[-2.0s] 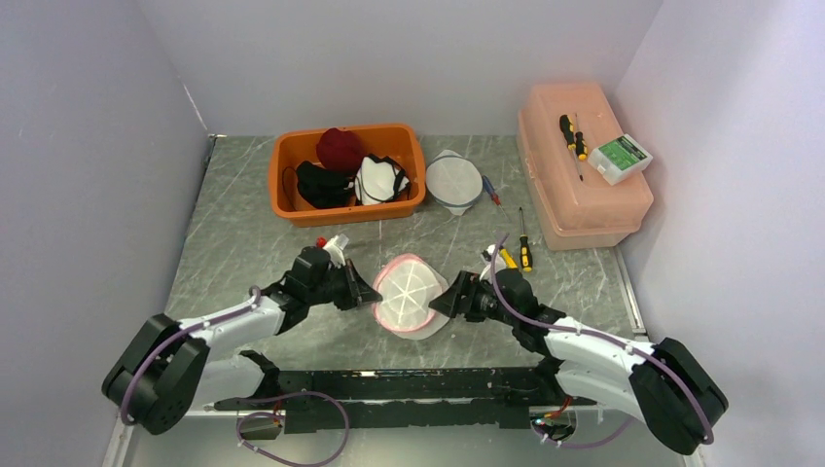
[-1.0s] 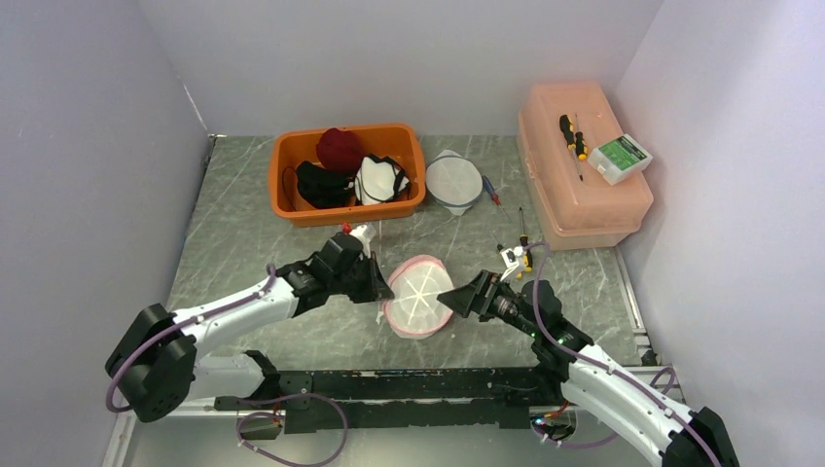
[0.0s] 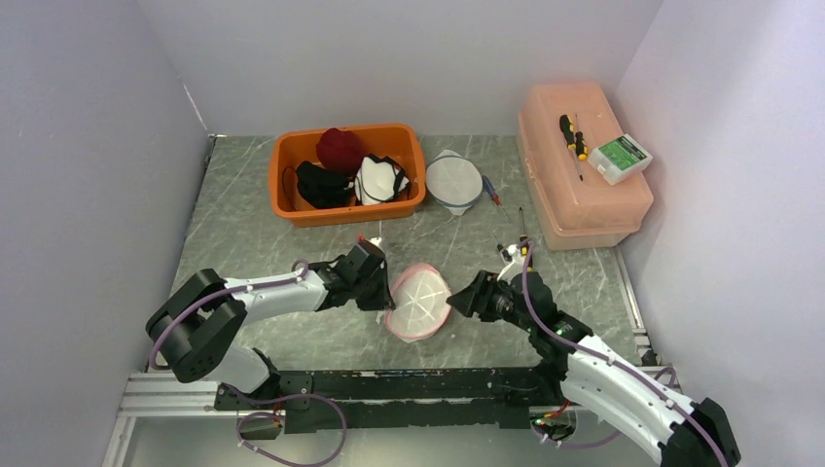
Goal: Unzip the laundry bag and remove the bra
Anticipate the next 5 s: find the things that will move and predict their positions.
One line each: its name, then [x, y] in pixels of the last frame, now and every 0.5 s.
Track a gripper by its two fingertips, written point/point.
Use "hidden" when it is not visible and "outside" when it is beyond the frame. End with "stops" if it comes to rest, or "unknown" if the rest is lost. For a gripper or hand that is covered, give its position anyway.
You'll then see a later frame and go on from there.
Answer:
robot's left gripper: [394, 306]/[394, 306] [395, 305]/[395, 305] [396, 307]/[396, 307] [376, 290]/[394, 289] [404, 307]/[406, 307] [405, 306]/[406, 306] [389, 293]/[406, 292] [376, 304]/[392, 303] [378, 311]/[395, 310] [380, 311]/[397, 310] [374, 302]/[391, 301]
robot's right gripper: [448, 299]/[463, 301] [429, 297]/[433, 297] [431, 310]/[436, 310] [430, 307]/[436, 308] [428, 304]/[435, 305] [422, 305]/[435, 305] [425, 285]/[453, 280] [441, 313]/[467, 313] [439, 313]/[464, 316] [434, 312]/[449, 314] [430, 305]/[434, 305]

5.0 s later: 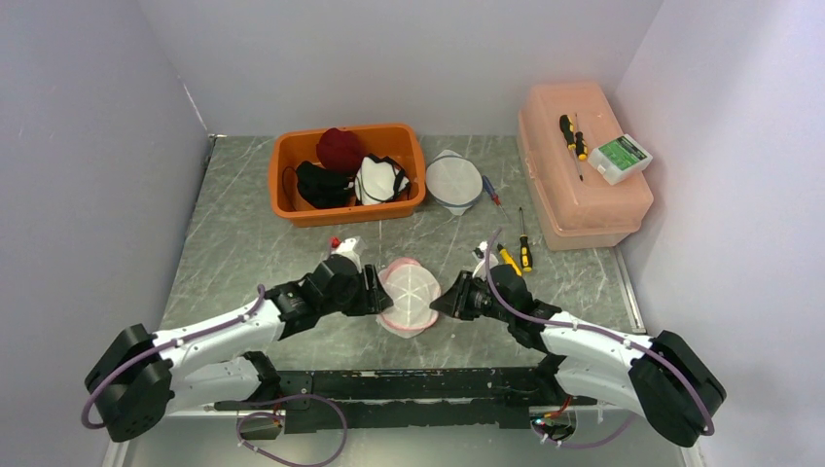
white mesh laundry bag with pink trim: [407, 297] [399, 300] [397, 301] [397, 301] [398, 302] [397, 303] [399, 303] [405, 300] [419, 290] [438, 248] [438, 252]
robot's left gripper: [374, 302]/[391, 301] [353, 310]/[372, 307] [360, 301]/[378, 299] [399, 305]/[407, 305] [389, 311]/[398, 309] [350, 321]/[376, 311] [363, 328]/[386, 319] [379, 319]/[388, 315] [395, 303]/[395, 303] [418, 262]/[418, 262] [408, 271]/[427, 255]
robot's right gripper: [430, 305]/[434, 305] [423, 307]/[430, 308] [414, 300]/[436, 299] [432, 300]/[456, 298] [436, 302]/[459, 301] [442, 299]/[468, 298] [448, 296]/[474, 295] [453, 293]/[480, 292] [459, 290]/[486, 290] [466, 285]/[494, 285] [468, 285]/[496, 285]

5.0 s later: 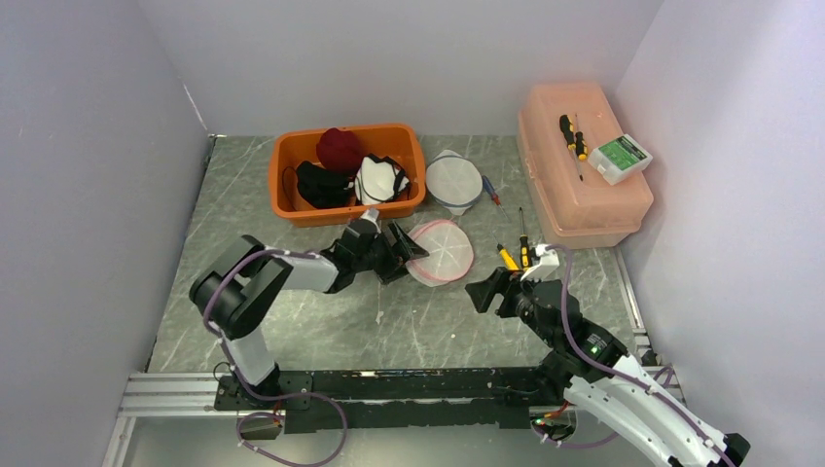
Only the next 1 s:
robot's left gripper: [408, 271]/[427, 255] [367, 268]/[396, 258] [299, 254]/[337, 247]
robot's right gripper: [468, 285]/[496, 285] [476, 256]/[510, 257] [480, 235]/[518, 247]

